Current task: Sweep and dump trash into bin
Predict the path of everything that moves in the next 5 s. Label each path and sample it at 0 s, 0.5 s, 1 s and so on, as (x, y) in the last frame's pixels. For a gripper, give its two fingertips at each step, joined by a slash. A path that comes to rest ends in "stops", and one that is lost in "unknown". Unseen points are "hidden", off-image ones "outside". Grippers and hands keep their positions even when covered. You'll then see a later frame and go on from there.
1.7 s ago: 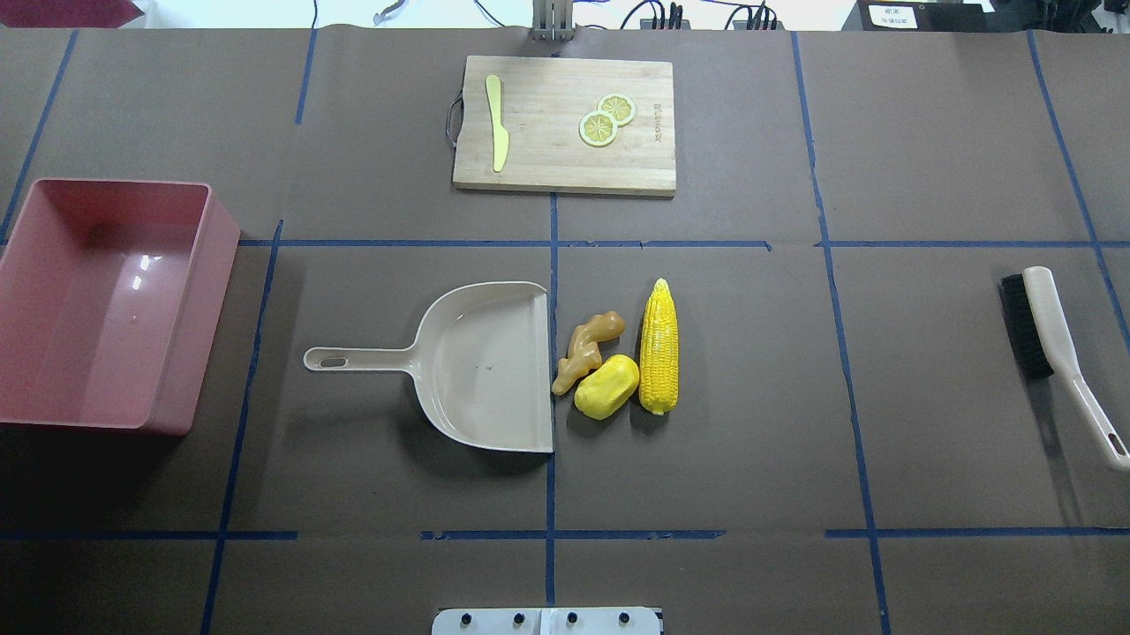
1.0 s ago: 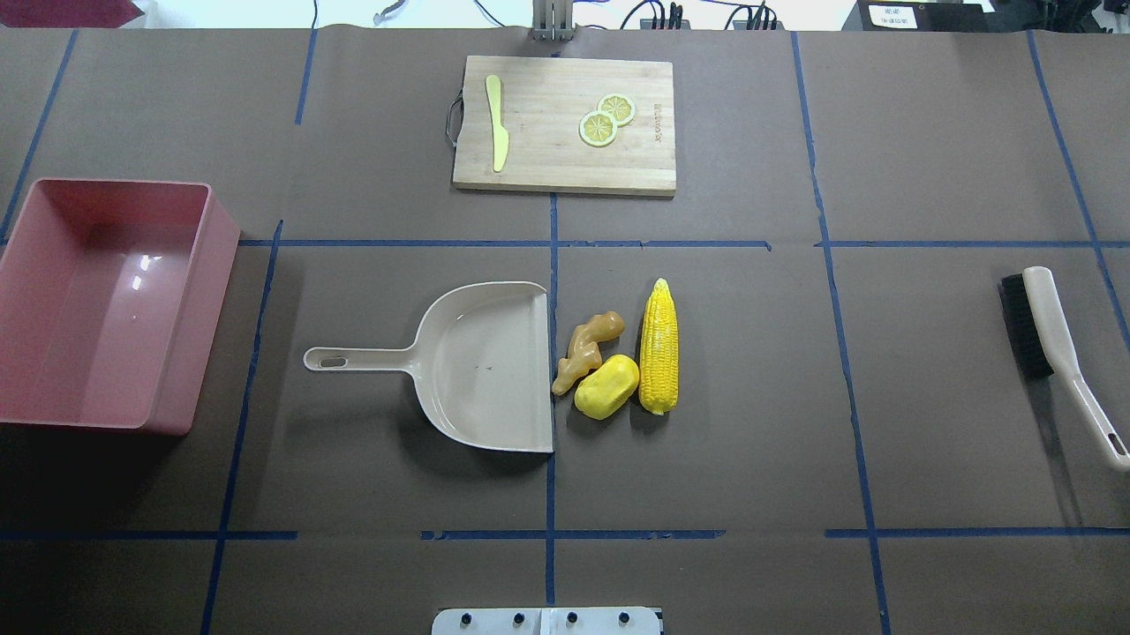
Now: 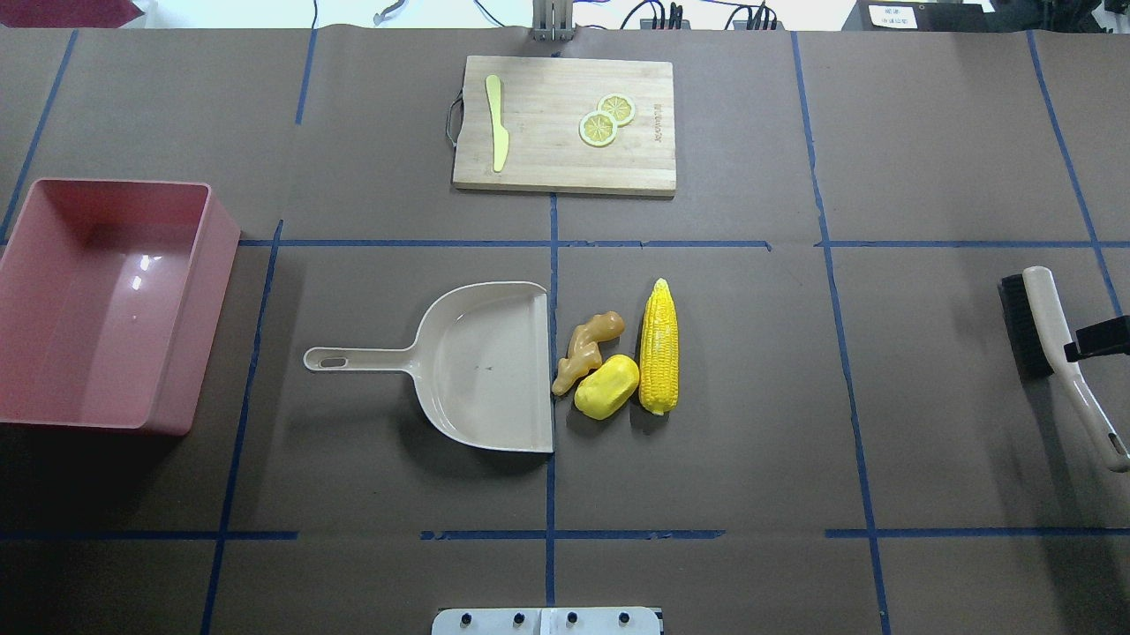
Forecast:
beige brush with black bristles: (1058, 356) (1058, 356) (1056, 357) (1050, 354) (1018, 329) (974, 294) (917, 272) (877, 280) (866, 290) stops
robot's left gripper: outside outside outside outside outside outside outside (239, 198)/(254, 254) (357, 245)/(361, 309) (395, 306)/(394, 371) (404, 332)/(402, 398)
robot's right gripper: (1065, 354)/outside (1038, 387)/(1104, 384) (1037, 407)/(1087, 404) (1046, 405)/(1064, 404) (1021, 389)/(1038, 387) (959, 341)/(978, 339) (899, 321)/(918, 320) (868, 334)/(887, 332) (858, 344)/(877, 343) stops

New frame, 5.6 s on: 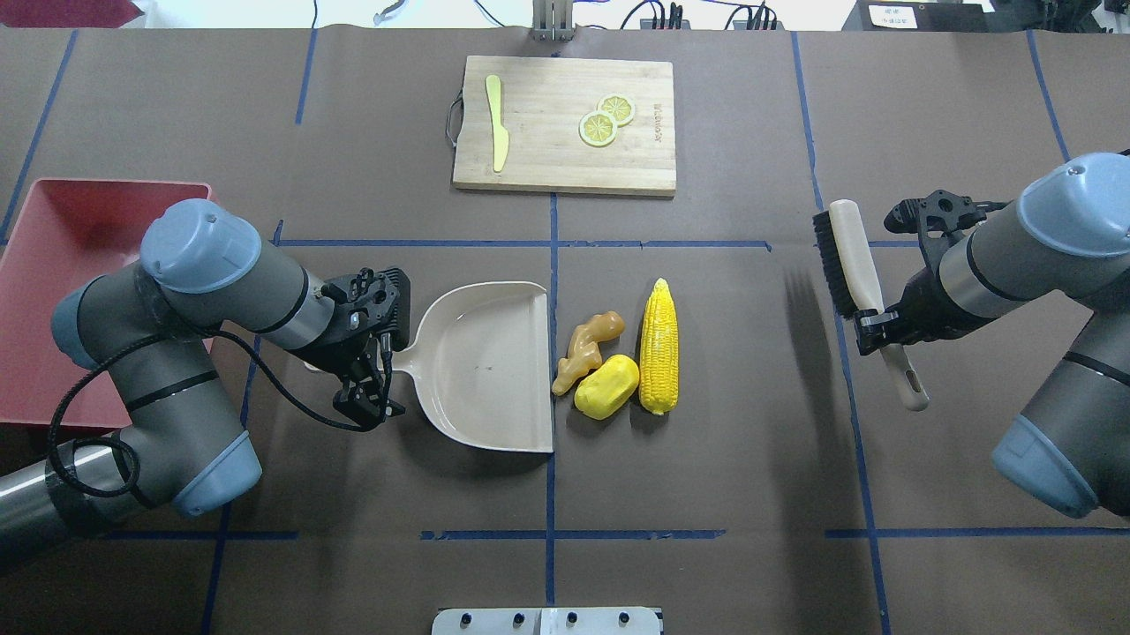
beige brush with black bristles: (863, 295) (863, 295) (863, 296) (862, 296) (860, 299) (837, 321) (812, 344) (797, 354) (774, 373) (729, 400) (705, 404)
beige dustpan: (463, 365) (458, 355) (454, 345) (446, 332) (440, 331) (449, 339) (458, 346) stops
robot's left gripper: (405, 354)/(402, 417) (406, 367)/(403, 426) (408, 369)/(408, 393) (392, 331)/(392, 353) (389, 333)/(388, 355) (397, 340)/(396, 362) (406, 345)/(405, 367) stops
robot's right gripper: (858, 349)/(877, 347) (859, 349)/(877, 347) (858, 350)/(876, 348) (856, 350)/(875, 348) (852, 354)/(871, 352) (827, 375)/(846, 375) (801, 395)/(820, 395) (789, 405)/(808, 405) (756, 428)/(775, 428) (715, 449)/(734, 450) (688, 451)/(707, 452)

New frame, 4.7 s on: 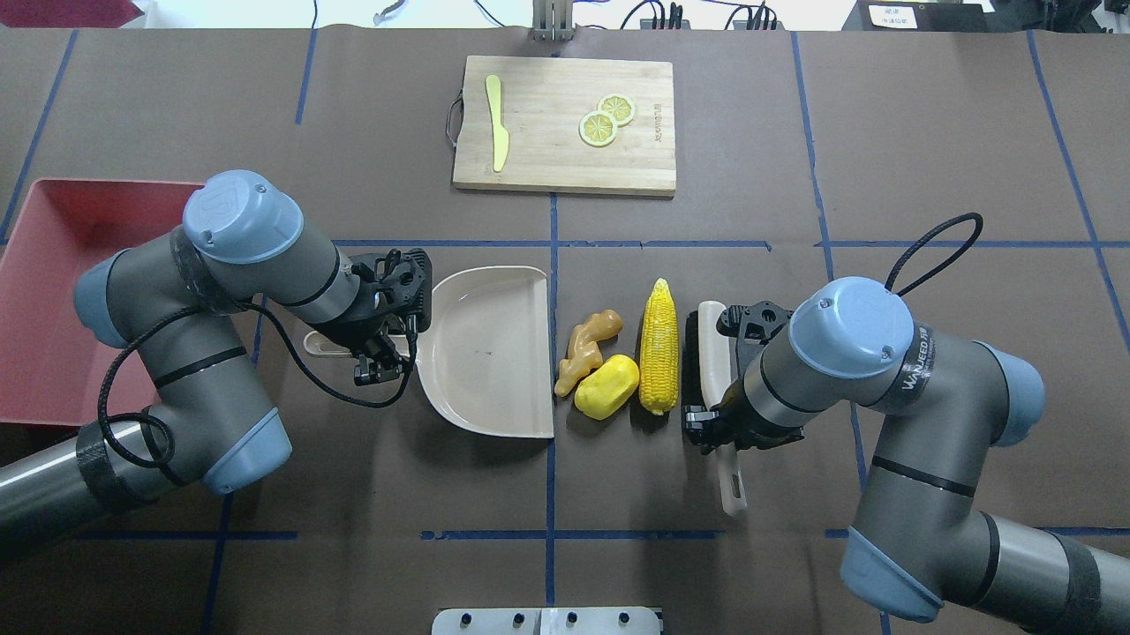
beige brush with black bristles: (717, 400) (696, 407) (683, 410) (667, 409) (649, 409) (622, 413) (596, 410) (578, 410) (564, 411) (554, 413) (547, 413)
ginger root: (586, 349) (581, 348) (575, 343) (562, 339) (552, 337) (536, 332) (511, 332) (493, 332) (481, 330) (470, 330) (463, 330)
yellow toy potato: (606, 386) (599, 388) (590, 389) (578, 390) (567, 393) (532, 397) (513, 401) (495, 403) (478, 403) (470, 400) (463, 396)
yellow corn cob: (659, 349) (651, 349) (640, 349) (623, 348) (606, 347) (580, 350) (557, 348) (539, 346) (524, 346) (515, 348) (506, 349)
robot's right gripper: (702, 448)/(721, 449) (680, 454)/(699, 454) (669, 457)/(688, 457) (650, 454)/(669, 455) (634, 453)/(653, 453) (610, 460)/(629, 459) (583, 455)/(602, 454) (565, 453)/(584, 452) (550, 456)/(569, 455) (541, 459)/(560, 457) (529, 458)/(549, 456)

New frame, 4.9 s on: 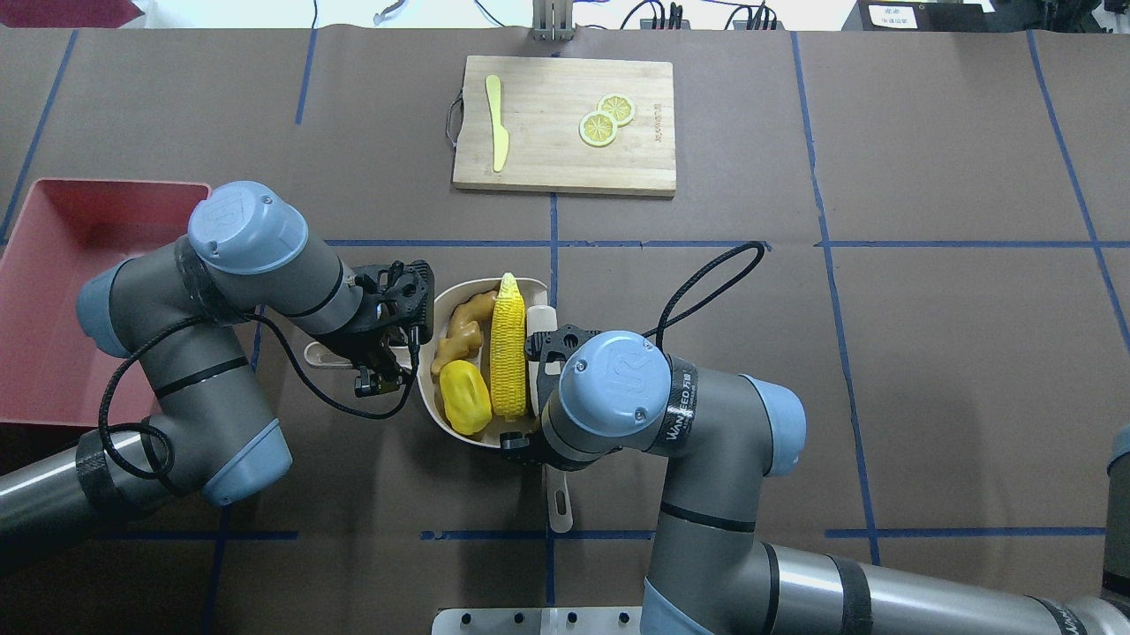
beige brush with black bristles: (549, 413) (541, 413) (547, 414) (562, 413) (584, 409) (606, 406) (624, 398) (636, 386) (640, 382) stops
beige dustpan: (464, 363) (464, 363) (463, 361) (463, 358) (463, 354) (463, 350) (435, 320) (375, 258) (295, 213) (205, 171) (87, 128)
ginger root: (464, 330) (460, 330) (461, 328) (463, 324) (463, 320) (463, 316) (435, 287) (373, 228) (296, 184) (209, 145) (83, 103)
yellow toy potato: (464, 397) (460, 395) (460, 394) (462, 392) (464, 388) (467, 385) (440, 358) (377, 303) (300, 260) (213, 221) (92, 178)
yellow corn cob: (508, 349) (501, 348) (505, 347) (510, 345) (512, 340) (514, 334) (488, 308) (428, 255) (352, 214) (266, 175) (143, 134)
robot's left gripper: (412, 362)/(410, 384) (412, 362)/(410, 384) (413, 360)/(412, 382) (412, 359)/(411, 381) (410, 358)/(409, 380) (414, 355)/(414, 377) (402, 348)/(403, 371) (332, 285)/(332, 307) (227, 226)/(227, 248) (93, 182)/(93, 203) (5, 154)/(6, 175)
robot's right gripper: (532, 458)/(552, 457) (529, 459)/(548, 457) (536, 460)/(556, 459) (545, 462)/(564, 461) (556, 464)/(576, 463) (590, 459)/(610, 458) (619, 441)/(639, 440) (630, 430)/(650, 429) (634, 427)/(654, 426) stops

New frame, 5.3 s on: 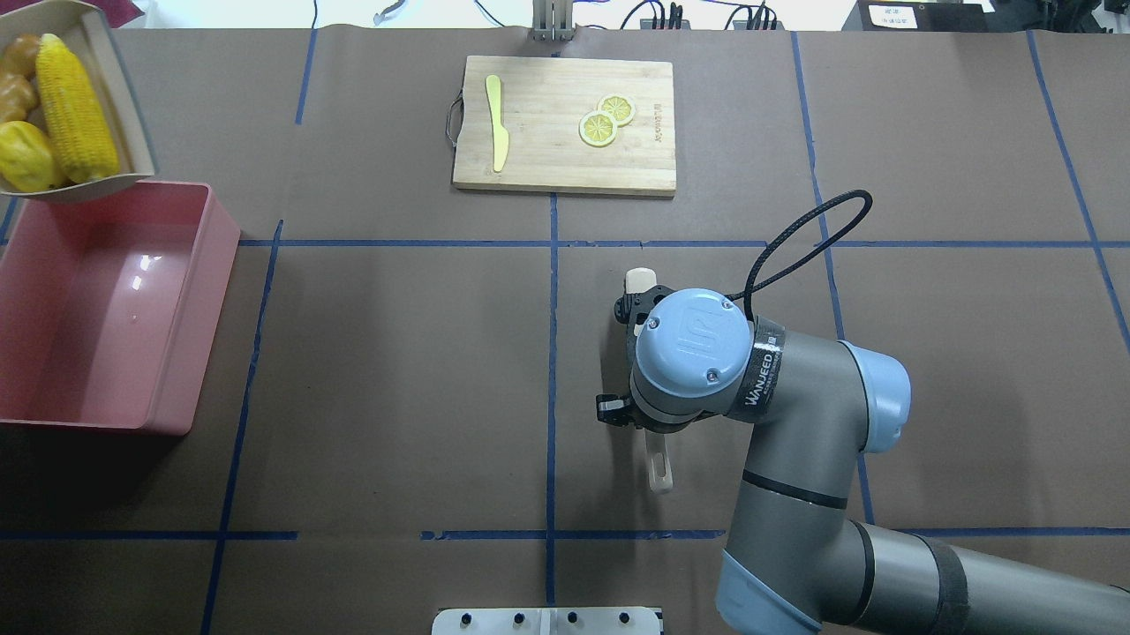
beige dustpan: (23, 104) (0, 121) (0, 159) (0, 169) (0, 177) (0, 183) (0, 145) (0, 106) (68, 103) (155, 117) (259, 211)
ginger root: (14, 79) (0, 92) hidden (35, 180) (164, 267) stops
yellow toy potato: (25, 155) (0, 171) hidden (5, 235) (111, 299) (127, 333) stops
yellow corn cob: (76, 111) (40, 129) (23, 176) (112, 228) (174, 304) stops
robot's left gripper: outside outside outside outside outside outside outside outside outside (90, 156)/(96, 179) (239, 268)/(239, 291)

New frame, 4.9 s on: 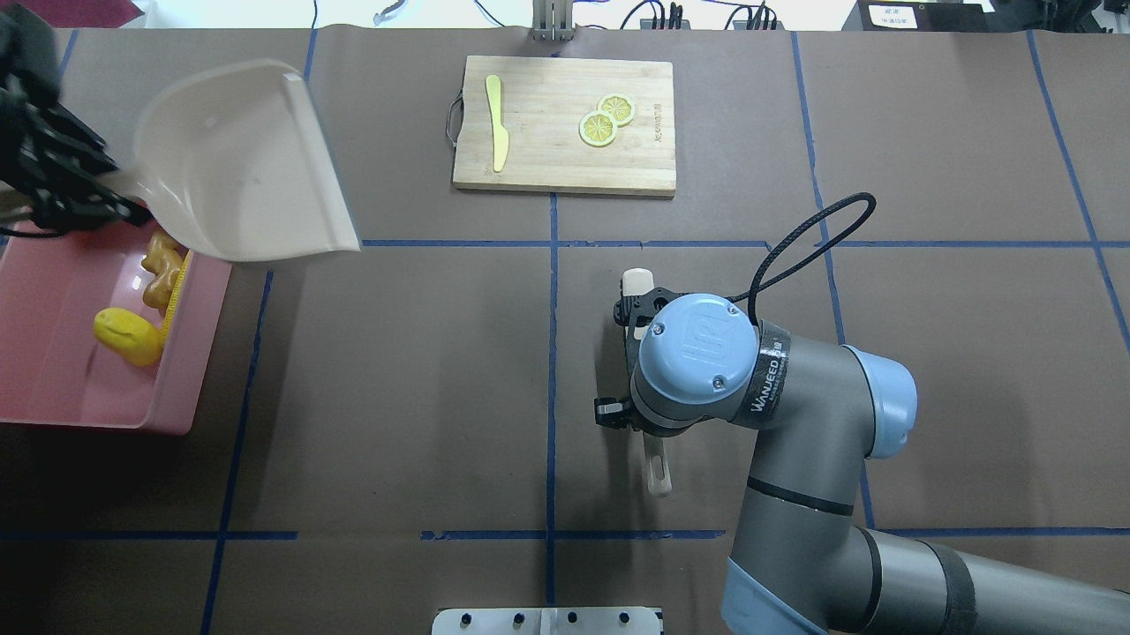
beige dustpan: (217, 166) (362, 323) (420, 376) (446, 380) (460, 381) (473, 383) (468, 373) stops
robot's left gripper: (201, 237)/(202, 260) (310, 334)/(307, 358) (369, 372)/(365, 396) (397, 380)/(395, 402) (415, 382)/(413, 404) (424, 378)/(421, 400) (416, 363)/(413, 387) (379, 318)/(375, 369) (324, 255)/(319, 315) (235, 187)/(246, 246) (90, 130)/(124, 184)

